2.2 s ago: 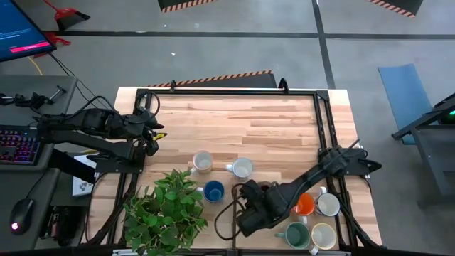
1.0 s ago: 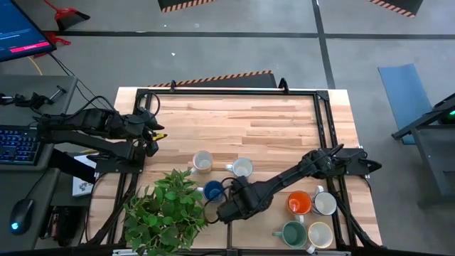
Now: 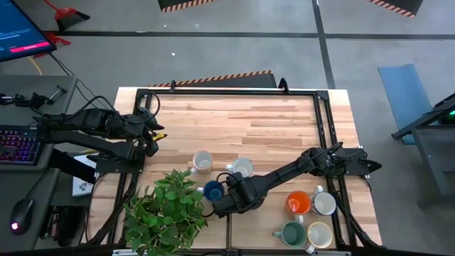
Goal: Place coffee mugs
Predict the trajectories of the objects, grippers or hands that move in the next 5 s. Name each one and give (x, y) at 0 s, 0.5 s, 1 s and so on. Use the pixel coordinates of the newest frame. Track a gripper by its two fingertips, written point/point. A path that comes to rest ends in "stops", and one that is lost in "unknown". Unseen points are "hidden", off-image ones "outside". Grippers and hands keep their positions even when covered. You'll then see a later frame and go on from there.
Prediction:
dark red mug: (251, 196) (249, 198) (247, 200) (245, 202) (243, 204) (243, 205) (242, 206) hidden hidden hidden hidden
robot's right gripper: (238, 198)/(238, 197) (235, 200)/(235, 200) (234, 203)/(234, 202) (232, 205)/(232, 205) (230, 208)/(230, 208) (230, 208)/(232, 208) (230, 209)/(237, 208) (230, 205)/(237, 203) (237, 198)/(244, 195) (243, 194)/(249, 190) (236, 199)/(240, 193)

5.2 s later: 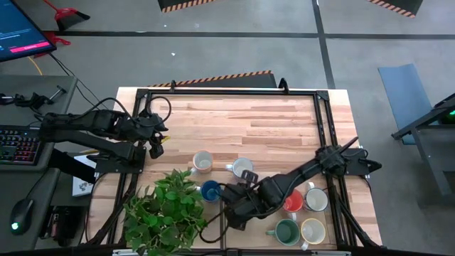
dark red mug: hidden (244, 206) (245, 207) (249, 207) (255, 208) (259, 209) (262, 209) stops
robot's right gripper: (231, 201)/(233, 194) (230, 203)/(231, 196) (230, 210)/(230, 203) (235, 210)/(235, 203) (242, 210)/(243, 203) (247, 210)/(248, 203) (249, 208)/(250, 201) (248, 208)/(250, 201) (247, 211)/(246, 204) (250, 210)/(251, 203) (239, 188)/(242, 182)

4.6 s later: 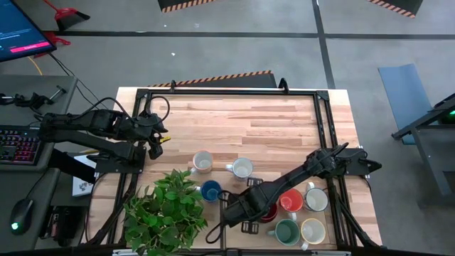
robot's right gripper: (250, 210)/(251, 203) (237, 183)/(240, 178) (236, 159)/(240, 153) (260, 144)/(264, 139) (247, 157)/(251, 153) (245, 156)/(249, 151) (241, 160)/(244, 155) (242, 164)/(245, 160) (242, 166)/(244, 164) (240, 160)/(240, 160) (252, 151)/(252, 151)

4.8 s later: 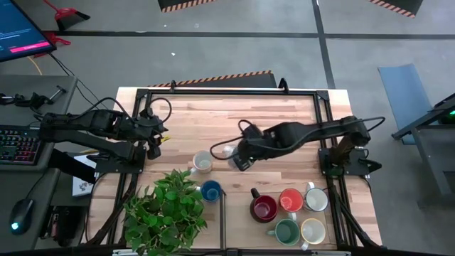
white mug: (237, 159) (239, 172) (237, 174) (237, 178) (238, 184) (238, 190) (237, 195) (236, 197) (236, 199) stops
robot's right gripper: (246, 152)/(246, 152) (249, 164)/(249, 164) (245, 167)/(245, 167) (245, 175)/(245, 175) (246, 179)/(246, 179) (247, 188)/(247, 188) (247, 191)/(247, 191) (246, 194)/(246, 194) (248, 197)/(248, 197) (244, 201)/(244, 200) (243, 200)/(245, 199)

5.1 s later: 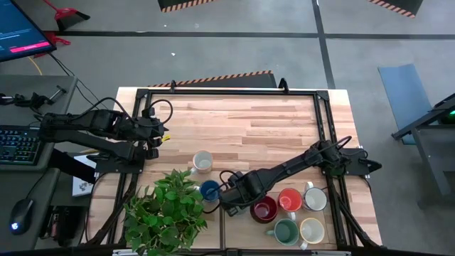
pale pink mug: (203, 162) (203, 162) (203, 162) (203, 162) (203, 162) (203, 162) (203, 162) (203, 162) (203, 162) (211, 155) (228, 147)
robot's left gripper: (168, 131)/(169, 138) (168, 131)/(169, 138) (168, 131)/(169, 138) (171, 130)/(175, 136) (193, 135)/(196, 140) (201, 146)/(203, 151) (201, 148)/(203, 153) (207, 153)/(209, 158) (208, 152)/(209, 157) (210, 150)/(210, 150) (229, 134)/(229, 135)
robot's right gripper: (243, 201)/(246, 199) (244, 199)/(248, 196) (229, 177)/(232, 174) (256, 100)/(259, 97) (272, 105)/(275, 102) (270, 120)/(273, 117) (268, 124)/(271, 121) (268, 125)/(271, 122) (272, 127)/(275, 124) (272, 126)/(275, 123) (275, 122)/(279, 119)

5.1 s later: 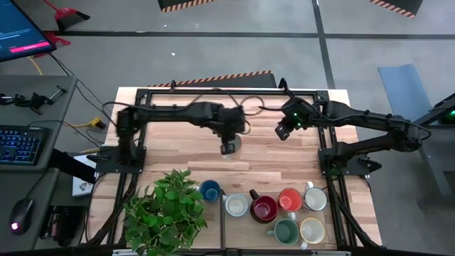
pale pink mug: (232, 145) (235, 152) (238, 159) (239, 161) stops
robot's left gripper: (232, 137)/(233, 137) (241, 154)/(241, 155) (240, 154)/(240, 155) (241, 154)/(241, 157) (242, 148)/(242, 155) (229, 141)/(229, 148) (205, 144)/(204, 152) (182, 143)/(184, 150) (186, 139)/(188, 146) (184, 140)/(186, 147) (181, 138)/(184, 145)
robot's right gripper: (278, 123)/(281, 120) (286, 124)/(290, 121) (286, 125)/(290, 123) (285, 127)/(289, 124) (285, 127)/(289, 124) (285, 127)/(289, 124) (275, 130)/(278, 126) (260, 129)/(263, 126) (246, 144)/(248, 140) (242, 154)/(243, 149) (239, 155)/(240, 151)

